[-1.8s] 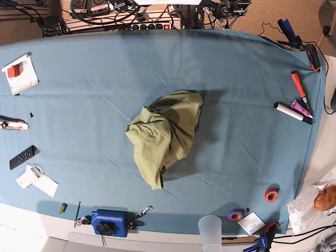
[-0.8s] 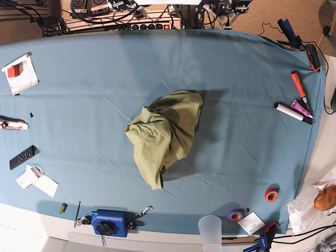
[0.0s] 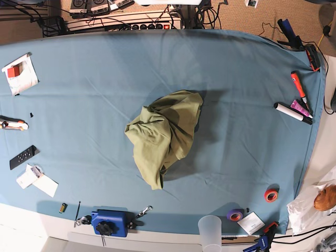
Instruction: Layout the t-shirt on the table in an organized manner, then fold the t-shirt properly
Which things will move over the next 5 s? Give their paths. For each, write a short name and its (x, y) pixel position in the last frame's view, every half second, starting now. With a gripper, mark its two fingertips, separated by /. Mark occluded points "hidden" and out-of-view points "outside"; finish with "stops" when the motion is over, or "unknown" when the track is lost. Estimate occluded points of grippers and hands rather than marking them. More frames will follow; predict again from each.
robot's left gripper: outside outside (282, 0)/outside (290, 44)/(289, 44) (286, 86)/(279, 85) (285, 103)/(261, 94) (227, 107)/(204, 94) (208, 110)/(188, 98) (199, 117)/(183, 107) (194, 116)/(185, 110) (203, 139)/(202, 138)
robot's right gripper: outside outside outside (119, 23)/(118, 23) (102, 56)/(102, 56) (104, 56)/(91, 64) (91, 69)/(77, 74) (76, 73)/(63, 77) (74, 74)/(61, 78) stops

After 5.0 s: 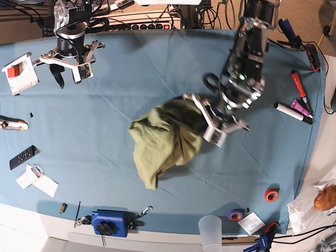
olive green t-shirt: (167, 138) (218, 151) (225, 148) (231, 146) (231, 146) (230, 146) (209, 127) (193, 112) (192, 110) (193, 113) (195, 118)
robot's left gripper: (203, 139)/(202, 138) (274, 171)/(273, 171) (278, 168)/(261, 161) (272, 164)/(252, 156) (252, 149)/(231, 139) (244, 145)/(232, 141) (168, 111)/(167, 110) (145, 103)/(133, 88) (189, 130)/(174, 117) (203, 131)/(190, 119) (215, 189)/(213, 188)
robot's right gripper: (75, 76)/(62, 80) (90, 86)/(77, 91) (92, 88)/(78, 93) (92, 87)/(78, 93) (91, 86)/(77, 92) (91, 86)/(77, 92) (89, 87)/(76, 92) (87, 88)/(74, 93) stops

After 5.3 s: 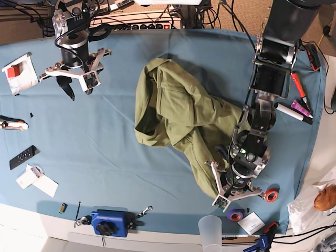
olive green t-shirt: (198, 123) (199, 124) (199, 124) (199, 124) (199, 124) (199, 124) (202, 122) (210, 118) (220, 111) stops
robot's left gripper: (226, 201)/(225, 200) (234, 186)/(218, 178) (198, 126)/(186, 114) (195, 123)/(183, 110) (191, 121)/(183, 113) (194, 112)/(190, 108) (208, 116)/(208, 116) (247, 100)/(247, 100) (279, 94)/(279, 94) (277, 89)/(276, 89) (277, 89)/(277, 89)
robot's right gripper: (86, 87)/(73, 92) (86, 87)/(73, 92) (86, 89)/(72, 94) (85, 88)/(71, 93) (85, 88)/(71, 93) (85, 88)/(71, 93) (83, 88)/(70, 94) (87, 87)/(73, 92) (113, 86)/(100, 95) (136, 91)/(126, 101) (151, 93)/(142, 104)

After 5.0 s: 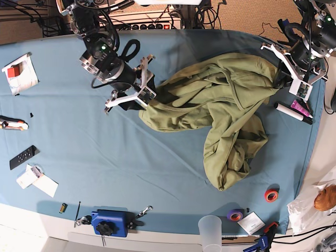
olive green t-shirt: (220, 109) (221, 109) (226, 122) (231, 146) (228, 145) (212, 130) (180, 121) (153, 115) (148, 112) stops
robot's left gripper: (277, 89)/(277, 89) (277, 90)/(276, 89) (282, 111)/(282, 111) (301, 131)/(301, 131) (309, 126)/(308, 125) (264, 103)/(263, 102) (191, 60)/(191, 59) (141, 45)/(141, 44) (135, 53)/(129, 42) (184, 106)/(175, 97) (209, 117)/(200, 108)
robot's right gripper: (151, 93)/(142, 104) (146, 104)/(144, 106) (147, 154)/(146, 154) (138, 210)/(136, 210) (130, 206)/(129, 206) (144, 172)/(143, 173) (113, 173)/(112, 174) (82, 172)/(81, 173) (85, 174)/(77, 176) (89, 164)/(76, 167) (91, 157)/(77, 160)

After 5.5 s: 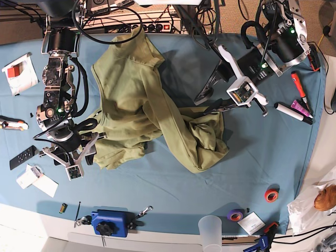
robot's left gripper: (208, 114)/(199, 104) (205, 116)/(203, 115) (201, 117)/(200, 116) (213, 111)/(213, 110) (216, 115)/(215, 115) (207, 106)/(207, 105) (245, 140)/(244, 139) (269, 140)/(268, 140) (294, 141)/(293, 141) (261, 132)/(261, 131) (271, 119)/(270, 118)

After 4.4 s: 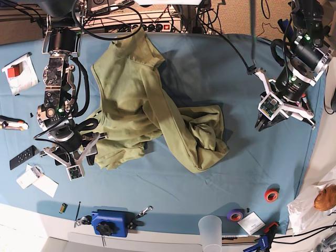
olive green t-shirt: (145, 111) (145, 111) (145, 111) (145, 111) (145, 111) (145, 111) (145, 111) (145, 111) (152, 117) (161, 123) (167, 128)
robot's left gripper: (261, 132)/(260, 132) (264, 120)/(264, 119) (309, 136)/(308, 136) (298, 144)/(298, 143) (248, 154)/(248, 153) (231, 167)/(229, 165) (223, 173)/(210, 163) (204, 155)/(194, 143) (216, 204)/(214, 203) (248, 205)/(247, 204) (261, 155)/(260, 154)
robot's right gripper: (92, 157)/(78, 161) (92, 157)/(78, 161) (91, 157)/(78, 161) (91, 157)/(78, 161) (79, 149)/(66, 151) (77, 128)/(63, 130) (77, 128)/(63, 130) (77, 128)/(64, 130) (77, 130)/(64, 132) (78, 133)/(65, 135) (78, 133)/(64, 135)

